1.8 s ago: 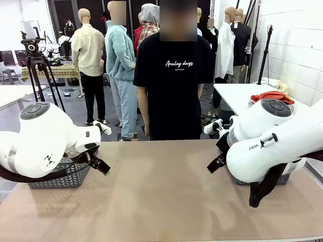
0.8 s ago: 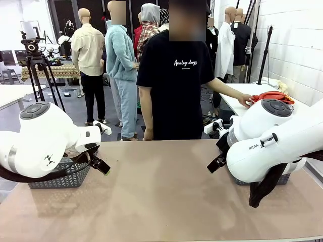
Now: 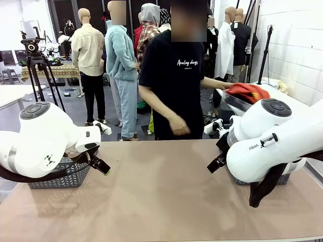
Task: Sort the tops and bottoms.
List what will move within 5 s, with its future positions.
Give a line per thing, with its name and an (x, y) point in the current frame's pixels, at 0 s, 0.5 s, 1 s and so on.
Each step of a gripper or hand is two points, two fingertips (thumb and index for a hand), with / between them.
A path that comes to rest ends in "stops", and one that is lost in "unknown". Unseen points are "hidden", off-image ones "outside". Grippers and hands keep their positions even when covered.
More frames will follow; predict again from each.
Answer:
translucent plastic basket: (244, 102) (194, 109) (157, 115) (156, 132) (167, 151) (164, 146) (153, 126) (155, 77) (206, 88) hidden hidden
red garment: (247, 93) (196, 99) (163, 109) (160, 139) (167, 168) (166, 170) (165, 173) (165, 176) stops
black trousers: (241, 106) (194, 115) (155, 119) (153, 131) (166, 146) (164, 148) (161, 149) stops
folded black garment: (243, 99) (192, 107) (158, 113) hidden hidden (166, 160) stops
hand on the left: (187, 128)/(190, 133) (171, 106)/(173, 121) (143, 97)/(138, 106) (152, 101)/(149, 108) (167, 114)/(170, 122) (163, 107)/(167, 115) (144, 87)/(143, 98) (130, 60)/(135, 70) (184, 80)/(190, 95) (193, 113)/(195, 124) (161, 131)/(158, 138)
hand on the right: (233, 86)/(233, 91) (213, 93)/(218, 101) (180, 95)/(184, 111) (173, 115)/(172, 130) (186, 145)/(186, 154) (188, 143)/(188, 154) (185, 146)/(187, 156) (194, 106)/(192, 129) (221, 88)/(226, 99) (240, 92)/(241, 100) (244, 96)/(242, 103)
robot's left gripper: (107, 173)/(92, 163) (107, 173)/(92, 163) (108, 173)/(92, 163) (114, 167)/(97, 155) (121, 173)/(101, 161) (136, 187)/(114, 174) (143, 194)/(119, 181) (141, 193)/(117, 179) (137, 185)/(113, 172) (101, 141)/(80, 133) (84, 108)/(62, 105)
robot's right gripper: (226, 161)/(211, 172) (226, 161)/(211, 172) (222, 161)/(206, 172) (220, 136)/(203, 146) (228, 122)/(210, 130) (234, 123)/(216, 130) stops

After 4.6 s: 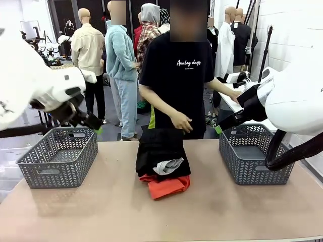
hand on the left: (192, 120)/(192, 130) (159, 131)/(156, 138) (150, 133)/(147, 139) (150, 132)/(147, 138) (150, 130)/(148, 136) outside outside outside outside outside outside
hand on the right: (243, 94)/(242, 101) (239, 101)/(237, 108) (219, 122)/(218, 127) (214, 126)/(215, 131) (204, 131)/(205, 136) outside outside outside outside outside outside
robot's left gripper: (100, 134)/(78, 127) (82, 109)/(60, 105) (97, 131)/(76, 124) (95, 133)/(74, 125) (96, 133)/(74, 125) (96, 133)/(74, 125) (119, 134)/(99, 126) (134, 133)/(115, 126) (141, 134)/(121, 130) (166, 122)/(147, 120) (173, 133)/(154, 129)

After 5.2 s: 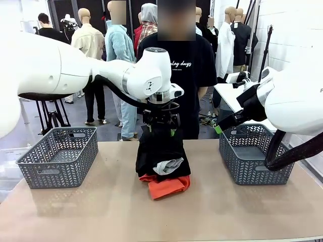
black trousers: (160, 149) (160, 149) (161, 149) (161, 150) (160, 150) (158, 149) (152, 137) (146, 125) (147, 120) (138, 114) (131, 104)
gray garment: (167, 161) (167, 161) (167, 161) (167, 161) (167, 161) (166, 159) (164, 158) (163, 157) (160, 155) stops
robot's left gripper: (172, 135)/(153, 131) (170, 136)/(151, 132) (168, 139)/(149, 137) (169, 142)/(150, 141) (164, 143)/(155, 143) (157, 140)/(155, 140) (155, 139)/(153, 139) (142, 92)/(140, 92) (142, 86)/(140, 86) (132, 76)/(130, 76) (129, 51)/(127, 51)

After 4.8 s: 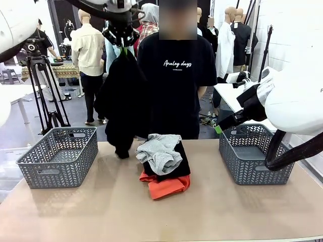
black trousers: (124, 103) (140, 105) (135, 105) (135, 105) (135, 105) (135, 105) (135, 105) (135, 105) (136, 105) (144, 103) (175, 97)
robot's left gripper: (125, 56)/(123, 55) (130, 52)/(128, 52) (129, 52)/(127, 52) (129, 52)/(127, 52) (129, 52)/(127, 52) (129, 52)/(127, 52) (129, 52)/(127, 52) (129, 52)/(127, 52) (129, 52)/(127, 52) (142, 48)/(140, 48) (176, 44)/(174, 45)
robot's right gripper: (236, 124)/(218, 130) (236, 124)/(218, 130) (236, 124)/(218, 130) (236, 124)/(218, 130) (236, 124)/(218, 130) (236, 124)/(218, 130) (236, 124)/(218, 130) (236, 124)/(218, 130) (236, 124)/(218, 130) (239, 119)/(220, 126) (263, 112)/(241, 116)

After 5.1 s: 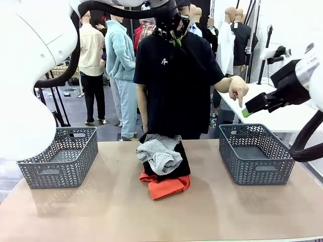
black trousers: (181, 96) (174, 96) (220, 93) (237, 103) (230, 97) (232, 83) (245, 105) (251, 128) (253, 143) (253, 146) (250, 154)
hand on the right: (235, 99)/(241, 107) (235, 99)/(241, 108) (237, 99)/(243, 108) outside outside outside (231, 99)/(237, 106) (221, 115)/(226, 121) (211, 131)/(215, 136) outside outside
robot's left gripper: (179, 46)/(177, 46) (175, 46)/(173, 47) (216, 39)/(215, 41) (234, 46)/(232, 48) (231, 39)/(229, 41) (238, 27)/(237, 29) (262, 36)/(261, 39) (272, 71)/(271, 73) (278, 90)/(277, 92) (274, 104)/(273, 106) (262, 141)/(261, 142)

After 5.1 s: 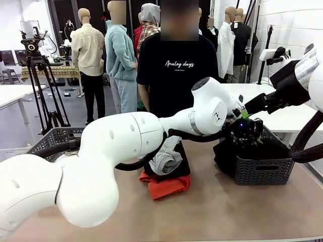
robot's left gripper: (262, 143)/(260, 144) (259, 143)/(254, 146) (261, 133)/(249, 143) (262, 127)/(244, 141) (262, 129)/(245, 143) (262, 129)/(245, 143) (245, 110)/(226, 122) (218, 101)/(200, 112) (206, 85)/(185, 93) (211, 92)/(190, 100) (177, 97)/(157, 103)

